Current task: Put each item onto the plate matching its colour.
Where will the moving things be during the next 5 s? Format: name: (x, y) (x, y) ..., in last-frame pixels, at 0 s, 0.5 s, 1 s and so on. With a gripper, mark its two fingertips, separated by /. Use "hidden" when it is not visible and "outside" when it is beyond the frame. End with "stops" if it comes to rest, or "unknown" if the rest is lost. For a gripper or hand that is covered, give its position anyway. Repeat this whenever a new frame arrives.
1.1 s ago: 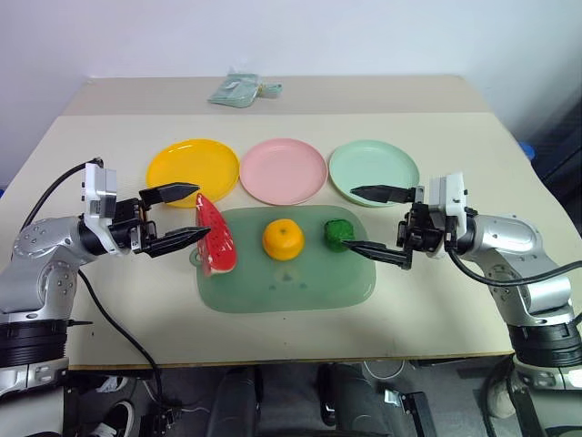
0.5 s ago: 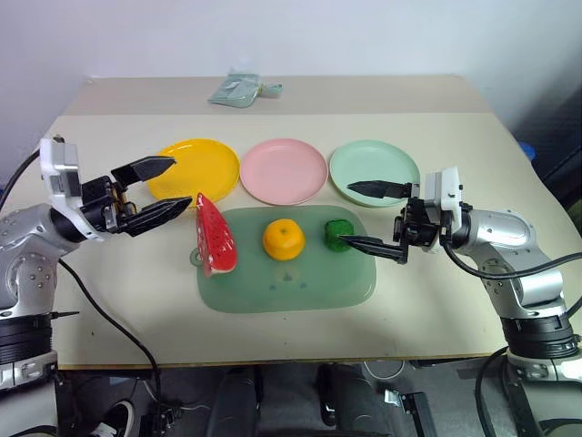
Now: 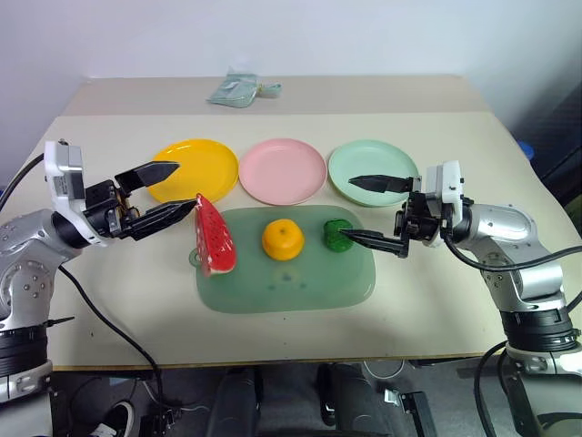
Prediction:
red watermelon slice: (216, 237) (216, 237) (216, 237) (218, 236) (215, 232) (226, 190) (266, 156) (286, 153) stops
left gripper: (180, 165)/(197, 200) (169, 158)/(208, 171) (177, 196)/(219, 198) (191, 218)/(221, 217) (193, 220)/(216, 219) (205, 176)/(226, 177) (250, 142)/(267, 145) (273, 152)/(288, 163) (273, 174)/(287, 198) (272, 196)/(285, 234) (283, 208)/(294, 244)
right gripper: (348, 180)/(338, 230) (344, 182)/(336, 231) (340, 171)/(333, 220) (340, 172)/(330, 221) (340, 173)/(330, 222) (341, 164)/(328, 212) (353, 139)/(331, 183) (360, 135)/(335, 177) (357, 149)/(338, 192) (355, 162)/(340, 207) (356, 165)/(341, 211)

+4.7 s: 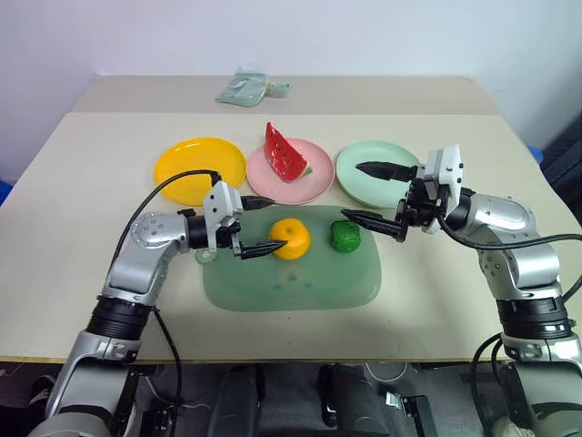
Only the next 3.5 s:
orange: (288, 239) (288, 235) (212, 159) (197, 161) (197, 168) stops
green lime: (345, 236) (345, 236) (345, 236) (345, 236) (343, 235) (341, 235) (360, 215) (379, 194)
left gripper: (276, 201)/(288, 242) (288, 213)/(297, 245) (200, 146)/(229, 158) (179, 150)/(212, 152) (202, 173)/(225, 191) (228, 193)/(239, 233) (231, 191)/(243, 230) (234, 189)/(247, 227)
right gripper: (356, 166)/(340, 211) (357, 165)/(341, 211) (355, 159)/(337, 204) (352, 160)/(334, 204) (344, 183)/(329, 223) (336, 207)/(323, 244) (353, 171)/(332, 201) (371, 136)/(342, 159)

